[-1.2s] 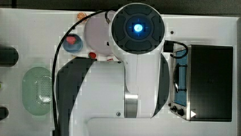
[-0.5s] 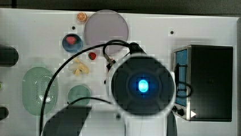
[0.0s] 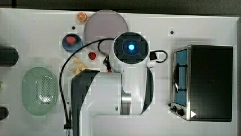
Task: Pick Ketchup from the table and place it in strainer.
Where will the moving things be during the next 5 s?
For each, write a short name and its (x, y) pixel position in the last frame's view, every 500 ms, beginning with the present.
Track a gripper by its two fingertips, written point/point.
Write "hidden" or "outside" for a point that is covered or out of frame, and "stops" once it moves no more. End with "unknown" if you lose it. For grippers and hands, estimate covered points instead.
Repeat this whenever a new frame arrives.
red ketchup bottle: (113, 74) hidden (113, 74) (113, 74) (113, 74) (114, 74) (113, 73) (109, 72) (82, 78) (55, 87) (40, 88)
gripper: (132, 77)/(113, 67) (129, 75)/(109, 76) (128, 79)/(111, 82) (126, 80)/(110, 82) (124, 82)/(109, 84) (123, 81)/(112, 82) (125, 85)/(114, 87) (121, 82)/(107, 84) (89, 87)/(75, 89) (55, 93)/(42, 94) (43, 98)/(29, 97)

